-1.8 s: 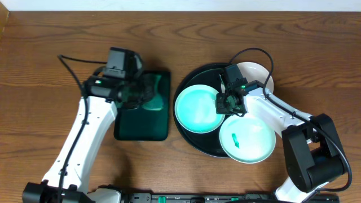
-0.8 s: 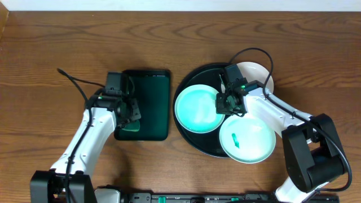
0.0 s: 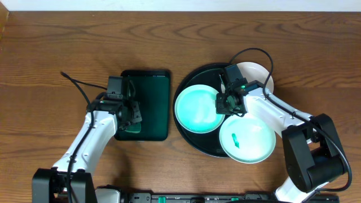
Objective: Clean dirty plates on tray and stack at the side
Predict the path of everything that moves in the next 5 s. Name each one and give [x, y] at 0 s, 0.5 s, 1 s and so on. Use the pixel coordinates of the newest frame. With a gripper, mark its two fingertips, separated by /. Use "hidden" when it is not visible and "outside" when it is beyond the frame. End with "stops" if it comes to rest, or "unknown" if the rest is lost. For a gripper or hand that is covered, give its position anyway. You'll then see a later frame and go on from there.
robot's left gripper: [131, 116]/[132, 116] [135, 117]/[136, 117] [135, 117]/[136, 117] [135, 116]/[136, 116] [135, 116]/[136, 116] [134, 117]/[137, 116] [129, 117]/[143, 114] [115, 91]/[134, 85] [92, 96]/[114, 86] stops

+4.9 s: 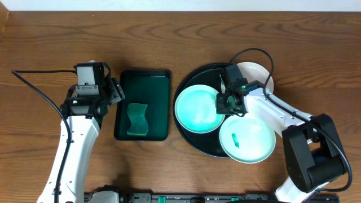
mint green plate: [200, 109] [202, 106] [205, 104] [207, 100] [206, 92] [188, 92] [172, 88] [162, 79] [154, 70] [145, 66] [140, 60]
robot's right gripper: [224, 108]/[224, 108] [225, 103]/[225, 103] [227, 102]/[227, 102] [233, 101]/[233, 101] [233, 94]/[233, 94] [213, 90]/[213, 90] [197, 82]/[197, 82] [187, 74]/[187, 74] [179, 62]/[179, 62] [164, 56]/[164, 56] [157, 54]/[157, 54]

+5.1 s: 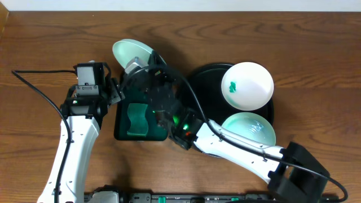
mint green plate: [139, 59] [140, 58] [140, 58] [140, 57] [140, 56] [140, 56] [140, 56] [140, 56] [143, 58] [149, 62] [159, 61]
robot's right gripper: [155, 54]/[155, 54] [154, 52]/[154, 52] [154, 52]/[154, 52] [154, 51]/[154, 51] [154, 51]/[154, 51] [154, 51]/[154, 51] [154, 51]/[154, 51] [154, 51]/[154, 51] [154, 52]/[154, 52] [167, 61]/[167, 61] [178, 56]/[178, 56]

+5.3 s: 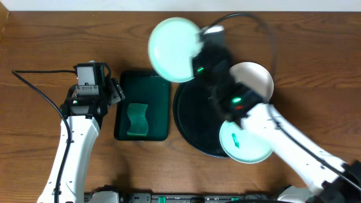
mint green plate: [177, 50] [264, 53] [325, 85] [309, 105] [305, 104] [302, 104] stops
robot's right gripper: [207, 44]/[207, 44] [292, 57]/[292, 57] [350, 99]/[350, 99] [326, 123]/[326, 123] [320, 123]/[320, 124] [307, 108]/[318, 121] [235, 68]/[252, 70] [173, 87]/[181, 86] [158, 102]/[171, 99] [162, 101]/[168, 100] [164, 103]/[169, 103]

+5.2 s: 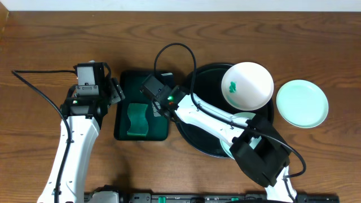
robot's right gripper: [166, 103]/[168, 103] [166, 103]/[169, 102] [167, 102]/[167, 102] [167, 102]/[167, 102] [165, 102]/[168, 102] [163, 99]/[169, 98] [167, 101]/[171, 101] [169, 103]/[169, 103] [172, 103]/[172, 103] [174, 102]/[174, 102] [169, 97]/[187, 95]

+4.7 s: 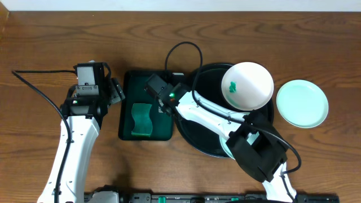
mint plate with green smear: [248, 138] [248, 138] [248, 138] [248, 138] [248, 138] [248, 138] [247, 138] [247, 137] [243, 138] [239, 139] [237, 138]
robot's right gripper: [173, 102]/[178, 102] [193, 95]/[212, 93] [254, 110]/[277, 111] [268, 138]/[290, 141] [266, 142]/[283, 149] [263, 144]/[279, 151] [266, 152]/[271, 155] [267, 152]/[270, 154] [263, 150]/[273, 155] [258, 151]/[258, 151] [240, 133]/[246, 136]

